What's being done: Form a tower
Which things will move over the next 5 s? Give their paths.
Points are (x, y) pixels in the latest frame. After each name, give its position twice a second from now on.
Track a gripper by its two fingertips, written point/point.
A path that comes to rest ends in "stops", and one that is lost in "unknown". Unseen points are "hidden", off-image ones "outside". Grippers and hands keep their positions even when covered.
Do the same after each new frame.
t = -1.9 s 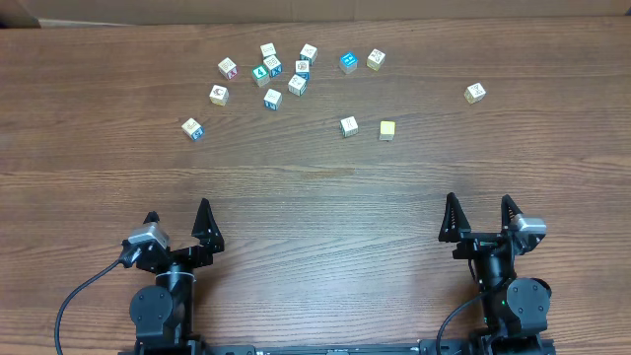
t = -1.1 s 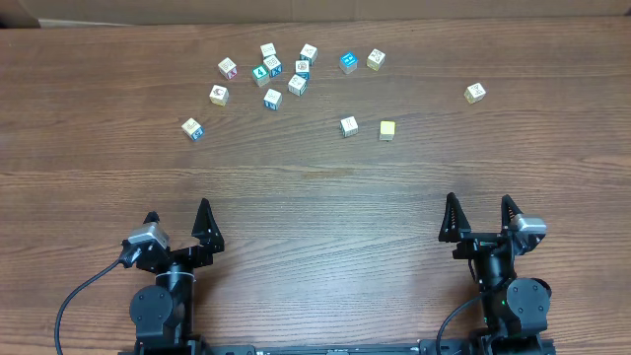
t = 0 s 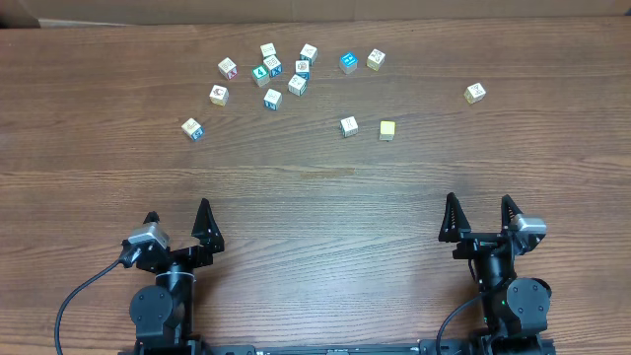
robot's right gripper: (454, 195)/(504, 196) (454, 195)/(504, 196) (454, 195)/(504, 196) (454, 195)/(504, 196) (454, 195)/(504, 196) (454, 195)/(503, 196) (454, 195)/(504, 196) (454, 195)/(504, 196) (453, 195)/(502, 196) (453, 200)/(504, 199) (488, 187)/(549, 185)

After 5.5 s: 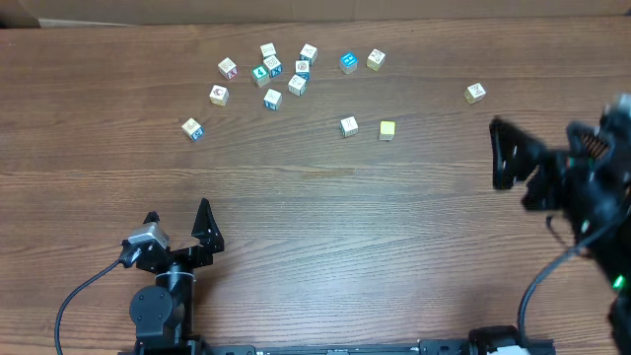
white wooden letter block: (475, 93) (475, 93) (475, 93) (475, 93) (475, 93) (475, 93) (475, 93) (475, 92) (469, 78) (449, 32) hidden
robot's right gripper: (500, 115)/(569, 117) (465, 49)/(530, 54) (475, 41)/(525, 47) (467, 60)/(495, 57) (463, 69)/(492, 63) (470, 86)/(497, 82) (471, 91)/(485, 88) (472, 93)/(483, 92) (475, 72)/(485, 72) (415, 55)/(426, 54) (288, 150)/(297, 149)

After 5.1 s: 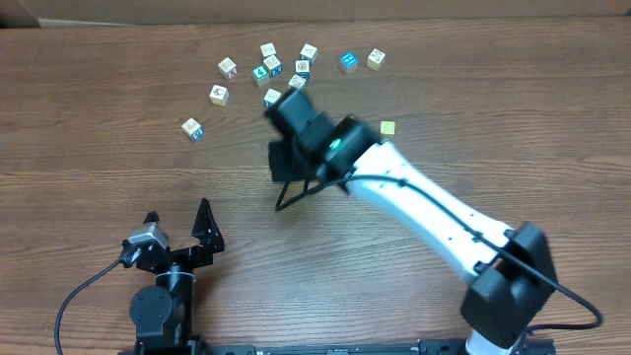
robot's right gripper: (279, 165)/(288, 164) (266, 192)/(275, 191) (274, 189)/(283, 188) (271, 190)/(288, 188) (274, 188)/(287, 187) (274, 188)/(286, 187) (273, 189)/(285, 188) (269, 189)/(288, 186) (313, 134)/(337, 131) (379, 115)/(402, 118) (378, 119)/(402, 123)

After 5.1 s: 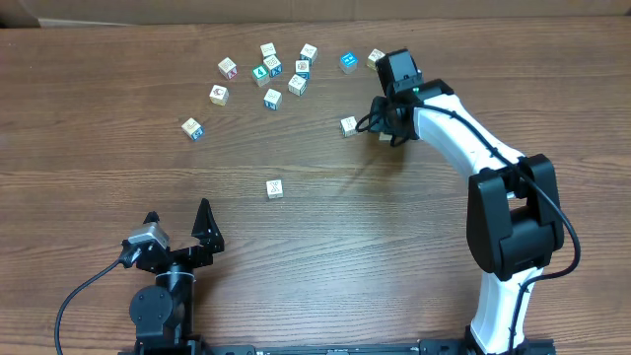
robot's right gripper: (378, 121)/(402, 125) (381, 121)/(400, 125) (387, 127)/(395, 128) (389, 110)/(397, 111) (369, 111)/(379, 111) (358, 115)/(367, 115) (327, 132)/(336, 132) (294, 155)/(303, 155) (277, 168)/(286, 167) (279, 174)/(287, 173) (276, 179)/(284, 178)

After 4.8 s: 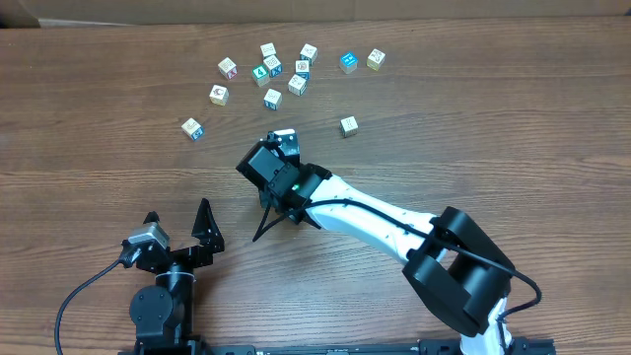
robot's right gripper: (278, 179)/(287, 178) (275, 181)/(283, 179) (274, 180)/(282, 179) (274, 180)/(283, 179) (274, 180)/(283, 179) (274, 180)/(282, 179) (274, 180)/(282, 179) (272, 181)/(282, 180) (269, 181)/(283, 179) (269, 181)/(282, 179) (264, 172)/(297, 168)

